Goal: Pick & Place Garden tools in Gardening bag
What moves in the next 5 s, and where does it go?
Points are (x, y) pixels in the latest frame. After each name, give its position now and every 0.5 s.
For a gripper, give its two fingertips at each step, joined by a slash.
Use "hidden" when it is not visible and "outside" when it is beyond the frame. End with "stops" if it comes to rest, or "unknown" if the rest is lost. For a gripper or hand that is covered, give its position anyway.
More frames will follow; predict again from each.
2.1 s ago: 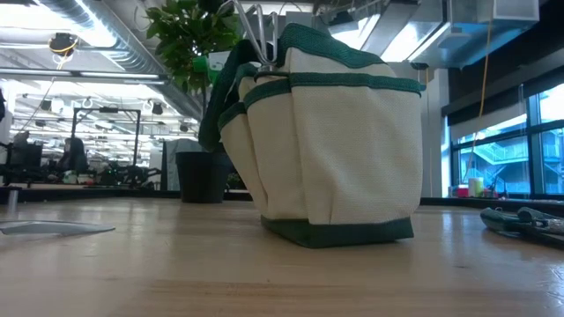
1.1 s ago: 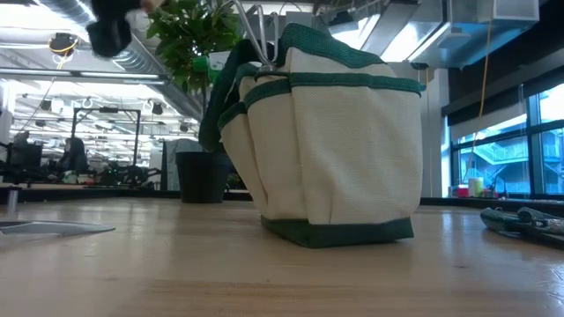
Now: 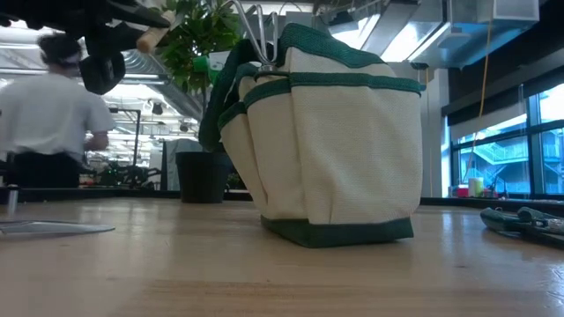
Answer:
canvas gardening bag with green trim: (321, 137) (321, 137) (321, 137) (321, 137) (324, 137) (334, 137) (337, 137) (338, 137) (338, 137) (389, 137) (405, 137)
wide trowel with wooden handle: (169, 18) (170, 18) (171, 18) (171, 18) (179, 22) (213, 41) (238, 37) hidden hidden hidden hidden
metal hand rake: (268, 72) (268, 72) (268, 72) (268, 72) (274, 71) (290, 68) (293, 68) (294, 68) (294, 68) (344, 70) (356, 66)
green and white spray bottle: (247, 128) (247, 128) (247, 128) (247, 128) (250, 126) (260, 120) (265, 111) (267, 113) (266, 122) (293, 134) (307, 127)
left gripper: (170, 25)/(153, 39) (172, 24)/(155, 38) (172, 24)/(156, 38) (172, 25)/(156, 38) (180, 30)/(164, 43) (215, 52)/(199, 66) (241, 46)/(227, 64) (253, 57)/(240, 73) (257, 77)/(242, 90) (269, 103)/(253, 109) (282, 92)/(266, 100)
right gripper: outside (328, 37)/(342, 46) (328, 54)/(353, 64) (330, 63)/(370, 77) (355, 66)/(388, 78) (384, 83)/(401, 89) (401, 92)/(416, 96) (410, 98)/(425, 103) (414, 104)/(432, 109) (432, 99)/(449, 104) (427, 81)/(449, 88)

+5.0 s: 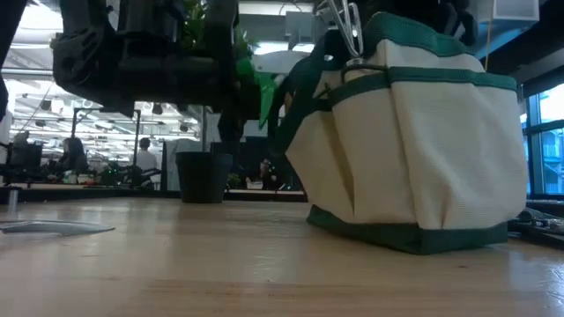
left gripper: (282, 92)/(266, 100) (285, 92)/(268, 100) (278, 32)/(263, 46) outside outside outside outside outside outside outside outside
right gripper: (427, 81)/(449, 88) (405, 51)/(436, 55) (391, 20)/(419, 28) outside outside outside outside outside outside outside outside

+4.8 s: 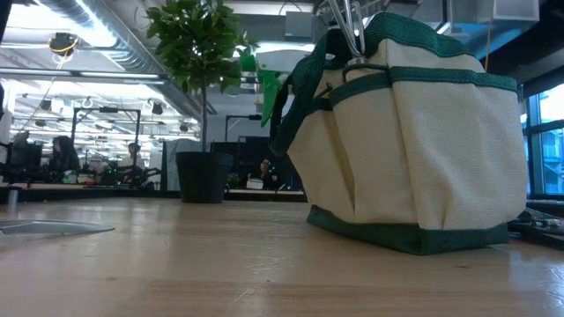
canvas gardening bag with green trim: (405, 137) (405, 137) (405, 137) (405, 137) (405, 137) (405, 137) (405, 137) (406, 137) (407, 138) (408, 139) (422, 137)
wide trowel with wooden handle: hidden hidden hidden hidden hidden hidden hidden hidden hidden (445, 32) (460, 33)
metal hand rake: (357, 66) (357, 66) (357, 66) (357, 66) (357, 66) (357, 66) (357, 66) (359, 66) (365, 67) (371, 67) (385, 59)

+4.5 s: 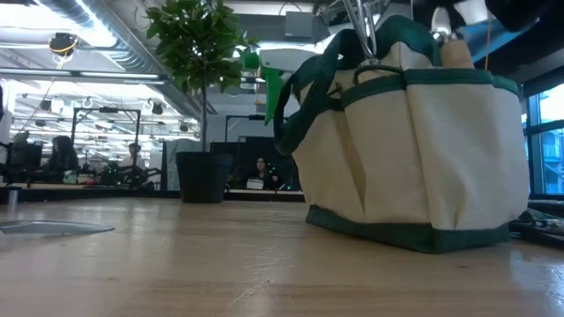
canvas gardening bag with green trim: (408, 139) (422, 137) (436, 134) (449, 132) (410, 135) (371, 138) (350, 139) (359, 139) (367, 138) stops
wide trowel with wooden handle: (445, 32) (460, 33) (475, 35) (490, 37) (440, 39) (390, 41) (366, 46) (382, 56) (398, 67) (402, 63) (402, 55)
metal hand rake: (371, 67) (385, 59) (400, 50) (414, 42) (366, 57) (317, 71) (291, 77) (297, 68) (304, 60) stops
green and white spray bottle: (310, 125) (316, 122) (322, 119) (328, 116) (310, 124) (293, 132) (282, 135) (283, 131) (284, 127) stops
right gripper: (426, 0)/(436, 4) (437, 1)/(447, 6) (448, 1)/(458, 9) (458, 2)/(469, 11) (415, 3)/(425, 11) (371, 4)/(382, 12) (348, 5)/(359, 13) (356, 8)/(366, 16) (363, 10)/(374, 19) outside outside

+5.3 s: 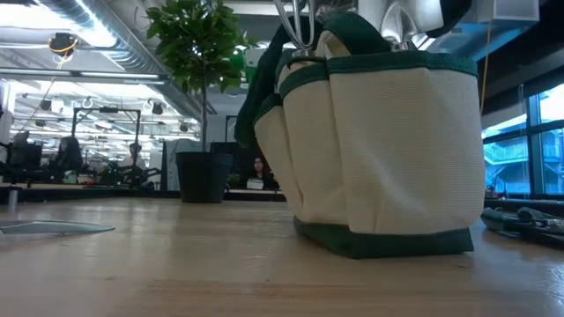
canvas gardening bag with green trim: (368, 137) (371, 135) (375, 133) (378, 130) (388, 129) (392, 129) (374, 131) (369, 134) (368, 136) stops
wide trowel with wooden handle: (403, 51) (410, 39) (417, 28) (425, 16) (424, 41) (419, 58) (406, 57) (401, 64) (375, 56) (354, 63) (354, 63)
metal hand rake: (304, 58) (307, 55) (310, 52) (313, 48) (329, 40) (331, 36) (308, 46) (314, 53) (302, 54) stops
green and white spray bottle: (284, 126) (283, 125) (283, 124) (282, 123) (289, 119) (291, 117) (282, 123) stops

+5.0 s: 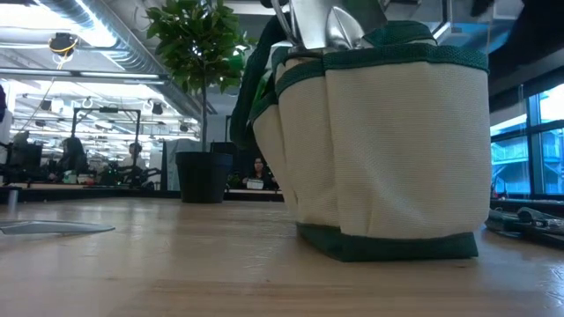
green pruning shears: (530, 225) (530, 225) (530, 225) (530, 225) (537, 225) (541, 225) (534, 218) (530, 214) (531, 200) (532, 178) (533, 157)
right gripper: (474, 14)/(487, 74) (480, 75)/(526, 87) (524, 171)/(560, 171) (514, 214)/(562, 217) (523, 228)/(562, 230) (528, 228)/(552, 230) (518, 219)/(538, 221) (514, 213)/(533, 216) (516, 199)/(535, 202) (518, 178)/(537, 180) (519, 157)/(539, 159)

